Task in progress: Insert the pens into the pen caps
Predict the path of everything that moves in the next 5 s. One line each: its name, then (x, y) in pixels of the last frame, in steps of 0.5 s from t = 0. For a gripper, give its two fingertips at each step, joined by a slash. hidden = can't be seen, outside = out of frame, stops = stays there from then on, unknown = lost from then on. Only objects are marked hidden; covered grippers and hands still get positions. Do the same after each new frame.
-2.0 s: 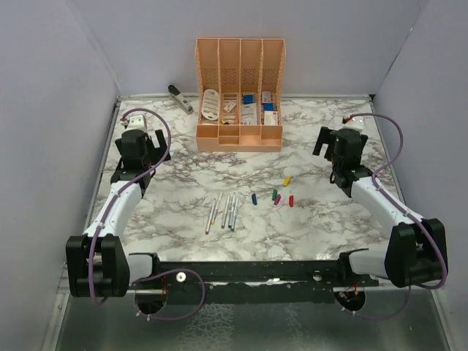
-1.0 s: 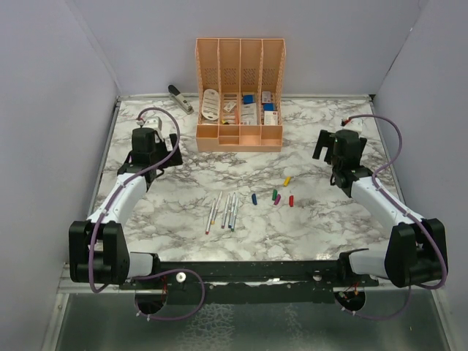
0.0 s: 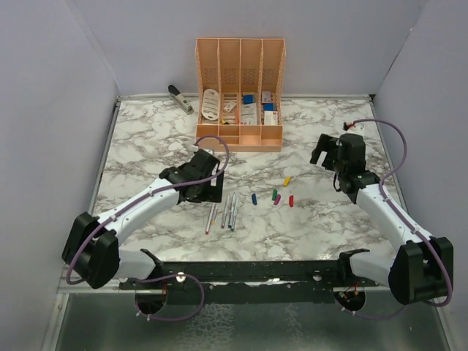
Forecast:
robot's left gripper: (191, 195)/(217, 197) (195, 196)/(211, 197) (195, 209)/(209, 209) (198, 208)/(214, 208) (199, 207)/(215, 208) (200, 207)/(215, 208) (200, 213)/(211, 214) (200, 224)/(209, 224) stops
robot's right gripper: (315, 152)/(338, 158) (315, 156)/(335, 161) (318, 168)/(320, 169) (317, 166)/(320, 166) stops

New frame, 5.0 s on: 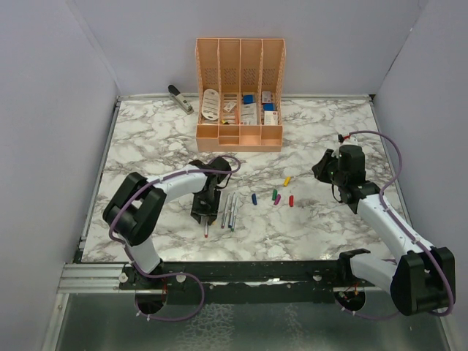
white pen with red end: (206, 219) (206, 219) (206, 219) (206, 219) (206, 219) (207, 219) (208, 219) (209, 198) (203, 189) (217, 187) (231, 184)
robot's left gripper: (202, 224)/(211, 225) (203, 225)/(210, 225) (203, 225)/(210, 225) (204, 222)/(211, 223) (204, 222)/(210, 223) (206, 221)/(210, 221) (206, 222)/(208, 222) (208, 199)/(210, 199) (199, 190)/(201, 190) (210, 181)/(213, 181) (234, 183)/(236, 184)
robot's right gripper: (314, 167)/(316, 168) (314, 167)/(316, 168) (313, 168)/(316, 168) (313, 168)/(316, 168) (313, 168)/(315, 169) (313, 168)/(315, 169) (313, 168)/(315, 169) (313, 169)/(315, 169) (311, 179)/(313, 179) (307, 183)/(308, 183) (293, 195)/(299, 196)

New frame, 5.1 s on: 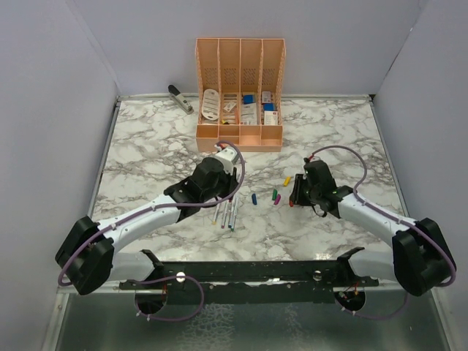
white pen with red end: (234, 184) (239, 181) (241, 181) (243, 181) (248, 178) (260, 172) (269, 170) (273, 169) stops
red pen cap: (291, 200) (291, 200) (291, 200) (290, 200) (287, 169) (285, 141) (285, 138) (284, 138) (284, 139) (282, 140) (281, 142)
robot's left gripper: (236, 184)/(238, 185) (239, 185)/(241, 186) (240, 185)/(242, 186) (241, 184)/(243, 185) (246, 182)/(247, 183) (265, 171)/(266, 172) (272, 171)/(273, 172) (273, 170)/(275, 171) (274, 168)/(275, 169) (274, 168)/(275, 169) (272, 163)/(274, 164)
robot's right gripper: (291, 197)/(297, 198) (292, 199)/(298, 199) (289, 199)/(296, 199) (291, 197)/(292, 198) (288, 165)/(289, 165) (285, 135)/(286, 135) (286, 135)/(287, 135) (286, 134)/(287, 134) (285, 135)/(286, 135) (283, 136)/(284, 136) (280, 141)/(281, 141)

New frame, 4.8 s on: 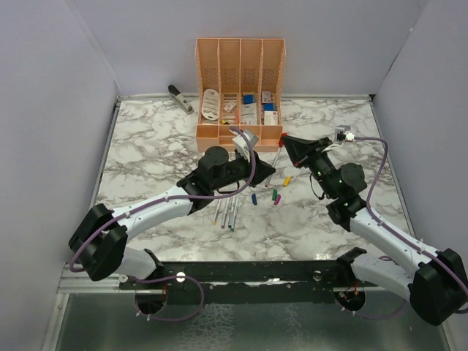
white pen with red end: (273, 167) (272, 165) (270, 161) (266, 157) (257, 156) (239, 167) (204, 165) (205, 173) (205, 173) (205, 173) hidden
red pen cap: (282, 140) (278, 145) (275, 143) (270, 140) (261, 138) (243, 151) hidden hidden hidden (205, 158) hidden
robot's left gripper: (273, 166)/(274, 167) (272, 163)/(274, 164) (270, 158)/(271, 159) (266, 154)/(267, 155) (258, 152)/(260, 153) (239, 168)/(241, 169) (203, 162)/(205, 162) (204, 173)/(206, 173) (201, 172)/(209, 172) (195, 164)/(204, 164) (210, 191)/(218, 192)
robot's right gripper: (283, 137)/(284, 137) (279, 143)/(279, 143) (275, 142)/(276, 141) (270, 139)/(271, 139) (263, 134)/(265, 133) (269, 129)/(279, 125) (276, 134)/(287, 133) (276, 141)/(287, 140) (276, 144)/(287, 144) (271, 147)/(293, 148) (274, 152)/(297, 156)

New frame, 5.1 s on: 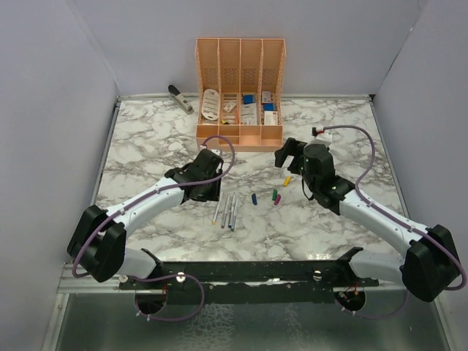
white pen with yellow end: (217, 208) (217, 208) (217, 208) (217, 208) (217, 208) (218, 208) (218, 207) (216, 203) (211, 184) (208, 178) (208, 178)
robot's left gripper: (210, 195)/(218, 196) (212, 206)/(220, 207) (212, 208)/(220, 210) (212, 209)/(220, 211) (215, 209)/(221, 211) (218, 212)/(220, 212) (217, 212)/(219, 213) (215, 205)/(217, 205) (211, 185)/(213, 185) (207, 177)/(209, 178) (208, 176)/(210, 176)
robot's right gripper: (277, 151)/(300, 156) (282, 155)/(305, 161) (283, 156)/(306, 163) (283, 157)/(306, 164) (283, 157)/(306, 164) (284, 157)/(307, 164) (287, 159)/(309, 166) (286, 174)/(308, 180) (287, 180)/(302, 183) (282, 179)/(294, 181) (282, 181)/(292, 183)

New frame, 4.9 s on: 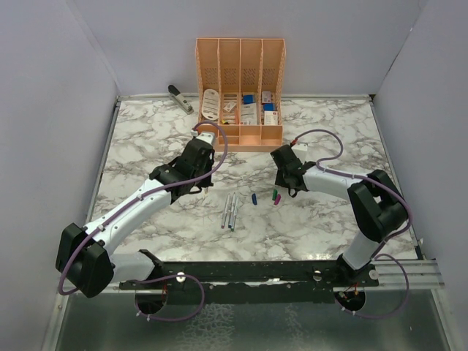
white pen with yellow end: (208, 178) (208, 178) (208, 177) (205, 176) (203, 175) (203, 173) (210, 170) (238, 167) (255, 168) (262, 169) (268, 171)
yellow pen cap: hidden hidden (287, 181) (287, 181) hidden hidden hidden (279, 132) (274, 138) stops
robot's left gripper: (208, 177)/(210, 177) (208, 176)/(210, 176) (208, 176)/(209, 177) (203, 175)/(205, 175) (203, 175)/(204, 175) (203, 172)/(205, 173) (209, 171)/(210, 171) (235, 170)/(236, 170) (258, 170)/(259, 170) (264, 172)/(265, 173) (268, 174)/(269, 175)
robot's right gripper: (282, 180)/(292, 182) (282, 180)/(292, 182) (284, 176)/(291, 178) (284, 177)/(291, 180) (284, 180)/(289, 181) (282, 182)/(283, 182) (281, 170)/(282, 171) (285, 129)/(286, 129) (274, 137)/(275, 137) stops

